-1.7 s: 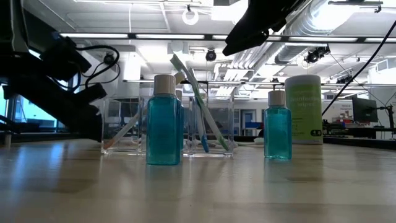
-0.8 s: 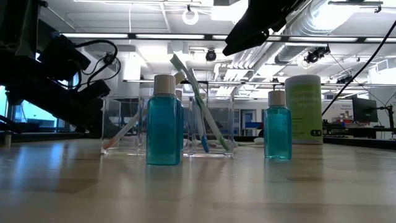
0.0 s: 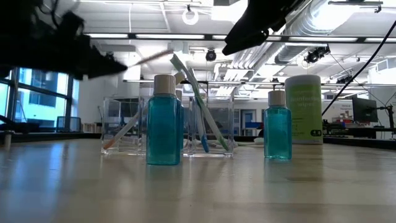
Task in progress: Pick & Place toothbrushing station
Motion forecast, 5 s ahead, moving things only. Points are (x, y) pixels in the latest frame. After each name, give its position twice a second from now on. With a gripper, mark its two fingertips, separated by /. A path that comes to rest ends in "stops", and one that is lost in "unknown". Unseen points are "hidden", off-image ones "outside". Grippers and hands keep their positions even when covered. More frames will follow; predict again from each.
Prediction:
orange and white toothbrush: (144, 61) hidden hidden hidden hidden hidden hidden hidden hidden (232, 16) (234, 14)
robot's left gripper: (125, 68)/(125, 68) outside outside outside outside outside outside outside (185, 3)/(184, 4) (185, 1)/(184, 3) outside
robot's right gripper: (225, 44)/(224, 53) (223, 39)/(222, 50) (234, 23)/(227, 45) outside/(216, 24) outside/(207, 17) outside/(208, 20) outside/(216, 4) outside/(222, 10) outside/(222, 15) (222, 26)/(220, 29) (225, 22)/(223, 25)

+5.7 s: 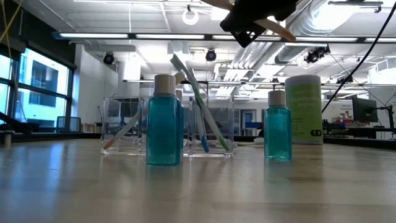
orange and white toothbrush: (238, 11) (253, 5) (272, 1) hidden hidden hidden hidden hidden hidden hidden hidden
robot's right gripper: (225, 25)/(223, 28) (226, 26)/(225, 27) outside outside outside outside outside outside outside outside outside

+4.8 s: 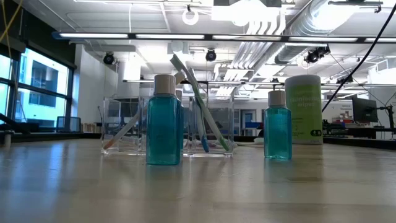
orange and white toothbrush: hidden hidden hidden hidden hidden hidden hidden hidden (127, 31) (129, 47) (130, 68)
robot's left gripper: outside outside outside outside outside outside outside outside (134, 15)/(134, 15) (141, 44)/(141, 43) (141, 70)/(142, 69)
robot's right gripper: outside outside (227, 4)/(233, 2) (226, 23)/(231, 22) (228, 25)/(232, 24) (228, 25)/(232, 24) (229, 28)/(232, 27) (226, 34)/(229, 34) (225, 49)/(228, 48) (224, 57)/(228, 55) (225, 57)/(228, 54)

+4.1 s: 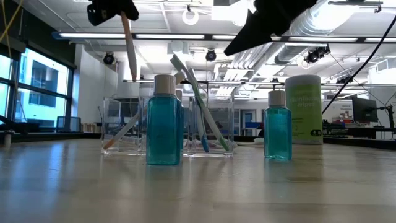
orange and white toothbrush: (127, 31) (129, 52) (131, 72) (132, 93) (142, 98) (146, 100) stops
robot's left gripper: (137, 19)/(137, 18) (141, 48)/(142, 48) (141, 73)/(142, 72) (143, 79)/(144, 78) (141, 58)/(142, 53) (104, 11)/(99, 1) (99, 11)/outside (87, 2)/outside (91, 9)/outside (99, 29)/(92, 20) (99, 29)/(92, 20)
robot's right gripper: (225, 53)/(229, 51) (225, 57)/(228, 54) (225, 57)/(228, 54) (225, 57)/(228, 54) (224, 55)/(228, 52) (245, 31)/(248, 31) (247, 64)/(250, 66) (251, 93)/(256, 97) (256, 115)/(259, 117) (259, 131)/(261, 132) (256, 147)/(258, 147)

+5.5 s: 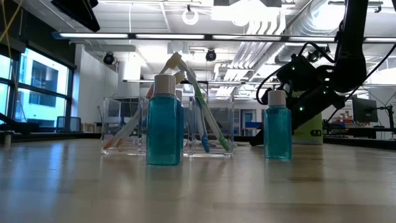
green and white toothbrush: (238, 144) (237, 143) (236, 142) (237, 112) (234, 65) (232, 33) (237, 22) (238, 16) (234, 10) stops
robot's left gripper: (100, 28)/(93, 20) (100, 28)/(93, 20) (102, 28)/(96, 20) (111, 28)/(108, 21) (133, 9)/(132, 9) outside outside outside outside outside outside/(215, 9)
robot's right gripper: (254, 151)/(256, 150) (257, 153)/(258, 153) (257, 150)/(257, 150) (255, 122)/(255, 122) (256, 71)/(255, 72) (255, 39)/(255, 39) (261, 30)/(261, 31) (263, 20)/(263, 21) (260, 16)/(260, 17) stops

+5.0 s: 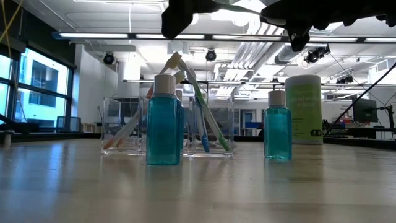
green and white toothbrush: (236, 9) (238, 15) (239, 18) hidden hidden hidden (141, 31) (148, 48) (147, 73) (145, 74) (147, 99)
robot's left gripper: outside/(215, 9) (217, 10)/(216, 22) (216, 16)/(215, 21) (212, 10)/(212, 15) outside outside (141, 45)/(141, 42) (145, 58)/(145, 56) (142, 92)/(142, 90) (139, 94)/(140, 92) (139, 94)/(140, 90)
robot's right gripper: (260, 15)/(260, 16) (261, 19)/(260, 20) (261, 20)/(261, 21) outside/(258, 13) outside/(255, 5) outside outside outside outside outside/(256, 5) outside/(255, 6)

